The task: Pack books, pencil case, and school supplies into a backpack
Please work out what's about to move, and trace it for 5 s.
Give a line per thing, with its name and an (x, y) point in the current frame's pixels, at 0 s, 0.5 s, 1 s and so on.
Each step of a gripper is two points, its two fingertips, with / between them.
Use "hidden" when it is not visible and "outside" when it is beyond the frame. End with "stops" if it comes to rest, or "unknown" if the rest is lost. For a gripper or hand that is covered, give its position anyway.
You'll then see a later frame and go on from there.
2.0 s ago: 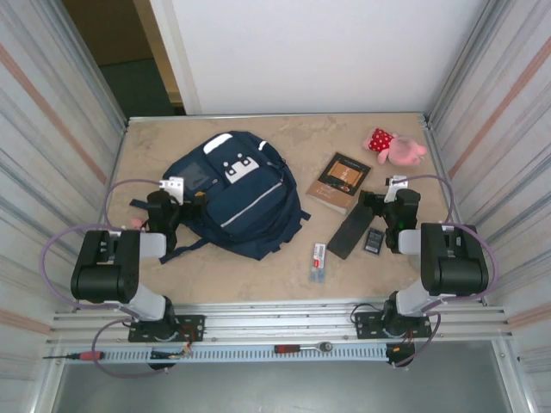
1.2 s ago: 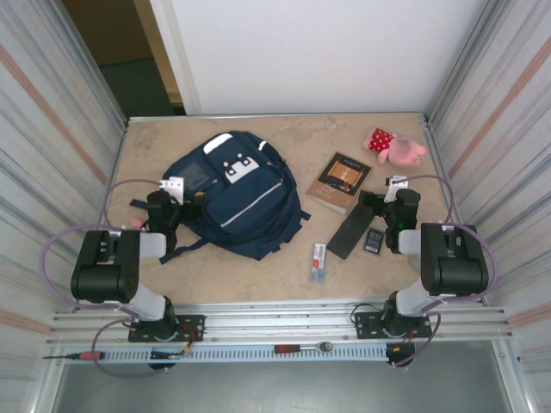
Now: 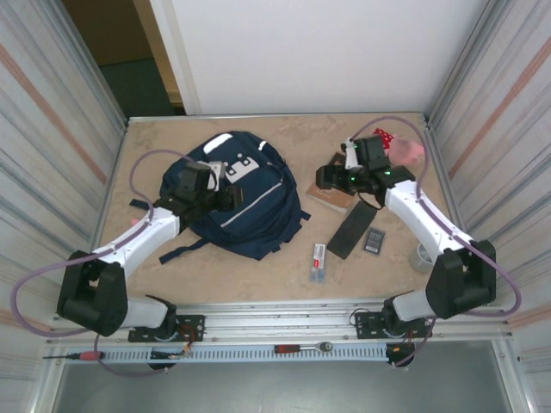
navy blue backpack: (234, 194) (232, 199) (233, 204) (234, 204) (235, 204) (236, 203) (239, 208) (237, 216) (235, 219) (237, 219) (246, 209)
left gripper: (241, 189)/(239, 206) (246, 212)/(244, 228) (258, 222)/(252, 236) (272, 221)/(266, 232) (275, 218)/(269, 226) (269, 212)/(264, 219) (258, 204)/(255, 209) (245, 208)/(242, 212) (240, 209)/(237, 212) (241, 207)/(238, 211) (251, 200)/(248, 204)
right gripper: (318, 171)/(318, 185) (288, 211)/(290, 224) (284, 226)/(287, 240) (304, 213)/(317, 229) (312, 208)/(328, 225) (309, 210)/(324, 227) (307, 209)/(321, 224) (313, 206)/(320, 217) (309, 203)/(303, 214) (301, 202)/(300, 208) (302, 207)/(300, 219)

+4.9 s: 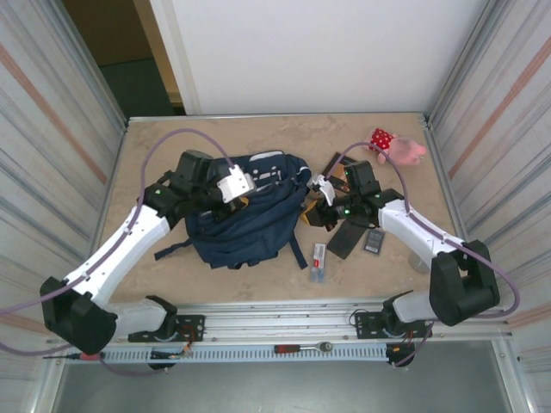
navy blue backpack: (244, 210) (254, 200) (249, 206) (232, 200) (229, 196) (235, 199) (240, 202) (245, 204) (246, 199) (247, 194) (247, 191)
left gripper: (248, 200)/(245, 205) (269, 197)/(264, 202) (269, 205)/(268, 210) (262, 189)/(260, 194) (266, 187)/(264, 192) (265, 188)/(263, 193) (265, 190)/(262, 194) (265, 194)/(262, 199) (265, 208)/(262, 217) (266, 222)/(263, 235) (266, 228)/(263, 243)
right gripper: (303, 206)/(300, 217) (293, 219)/(294, 231) (305, 204)/(302, 215) (291, 204)/(291, 217) (281, 213)/(280, 225) (282, 208)/(286, 220) (284, 203)/(292, 215) (284, 198)/(296, 211) (279, 196)/(292, 211) (274, 193)/(288, 211) (271, 191)/(286, 210)

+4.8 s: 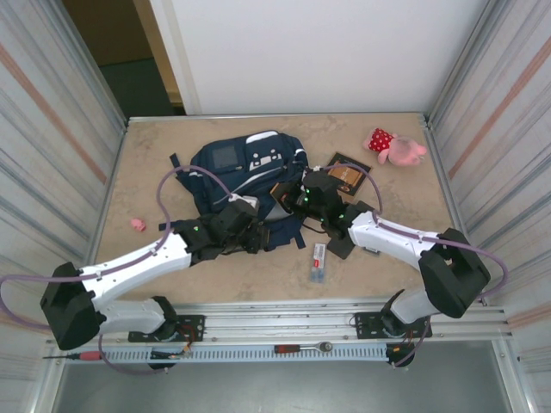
left gripper: (267, 231)/(263, 246) (264, 225)/(262, 238) (259, 221)/(258, 231) (248, 223)/(247, 231) (236, 222)/(236, 228) (223, 210)/(224, 216) (210, 198)/(211, 203) (200, 190)/(202, 195) (204, 198)/(206, 203) (201, 195)/(205, 203) (228, 191)/(228, 204)
right gripper: (271, 192)/(286, 211) (270, 191)/(285, 210) (270, 189)/(286, 208) (275, 186)/(292, 204) (278, 183)/(295, 201) (275, 184)/(290, 200) (272, 186)/(285, 199) (265, 189)/(276, 201) (245, 199)/(255, 213) (231, 210)/(248, 230) (247, 216)/(267, 231)

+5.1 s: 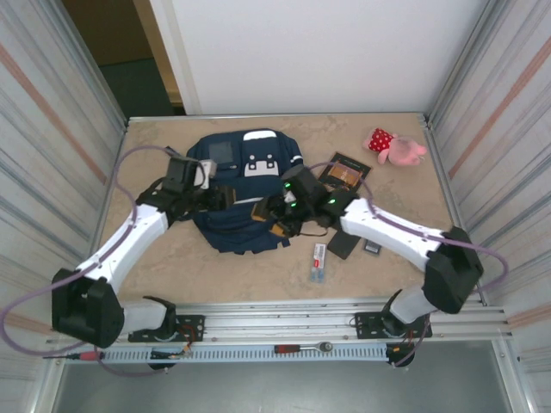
black and orange book: (339, 182) (339, 182) (339, 182) (339, 182) (339, 182) (339, 182) (339, 182) (339, 182) (333, 187) (330, 189) (319, 176)
flat black pencil case: (352, 231) (352, 231) (352, 231) (363, 230) (375, 230) (380, 230) stops
small dark calculator: (374, 241) (374, 241) (374, 241) (380, 245) (388, 248) stops
left gripper: (234, 190)/(234, 204) (296, 180)/(293, 194) (324, 174)/(320, 188) (329, 173)/(324, 187) (330, 173)/(326, 187) (330, 173)/(326, 187) (331, 172)/(328, 186) (333, 170)/(331, 184) (324, 174)/(321, 186) (325, 182)/(321, 189) (317, 176)/(314, 182)
right gripper: (252, 217)/(271, 231) (306, 217)/(320, 232) (319, 218)/(333, 232) (328, 216)/(342, 230) (350, 202)/(357, 219) (359, 190)/(358, 205) (356, 189)/(352, 200) (356, 189)/(353, 200) (352, 191)/(348, 204) (348, 197)/(342, 211) (346, 186)/(359, 200)

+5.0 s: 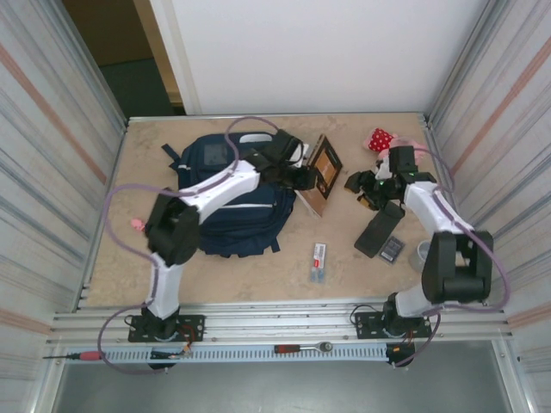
black and orange book: (319, 176) (323, 171) (327, 167) (331, 163) (324, 176) (317, 189) (293, 218) (283, 219) (289, 208) (302, 201) (318, 195)
left gripper: (317, 176)/(314, 182) (316, 178)/(313, 183) (315, 180)/(313, 184) (314, 182)/(312, 185) (283, 183)/(288, 200) (252, 184)/(264, 215) (264, 211)/(269, 237) (261, 216)/(262, 229) (259, 208)/(260, 214) (256, 207)/(259, 215) (248, 209)/(253, 221)
right gripper: (346, 186)/(359, 200) (341, 188)/(349, 199) (336, 190)/(339, 198) (331, 192)/(329, 196) (334, 200)/(332, 205) (337, 209)/(335, 213) (318, 224)/(318, 231) (328, 208)/(321, 228) (334, 200)/(321, 226) (333, 205)/(323, 224) (338, 206)/(333, 216)

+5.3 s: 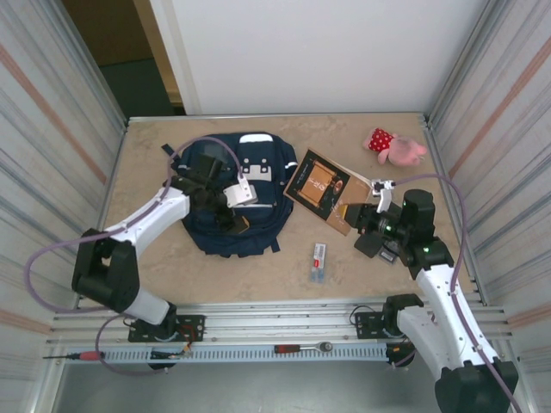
navy blue backpack: (237, 194) (238, 194) (240, 194) (240, 200) (238, 198) (239, 198) (240, 199) (240, 199) (243, 200) (248, 202) (248, 201)
black and orange book: (327, 191) (330, 194) (337, 197) (334, 203) (298, 224) hidden hidden hidden (250, 189) hidden hidden
left gripper: (243, 210)/(249, 225) (246, 209)/(251, 219) (251, 201)/(253, 206) (247, 170)/(249, 175) (253, 163)/(252, 168) (255, 161)/(254, 166) (256, 159)/(256, 164) (256, 157)/(255, 163) (258, 166)/(257, 172) (266, 183)/(264, 191) (267, 186)/(264, 199)
right gripper: (341, 206)/(339, 212) (342, 208)/(340, 213) (345, 209)/(343, 214) (344, 211)/(343, 216) (311, 228)/(310, 233) (289, 217)/(289, 222) (267, 206)/(269, 211) (254, 199)/(261, 210) (268, 198)/(281, 218) (290, 202)/(301, 219) (292, 213)/(296, 228)

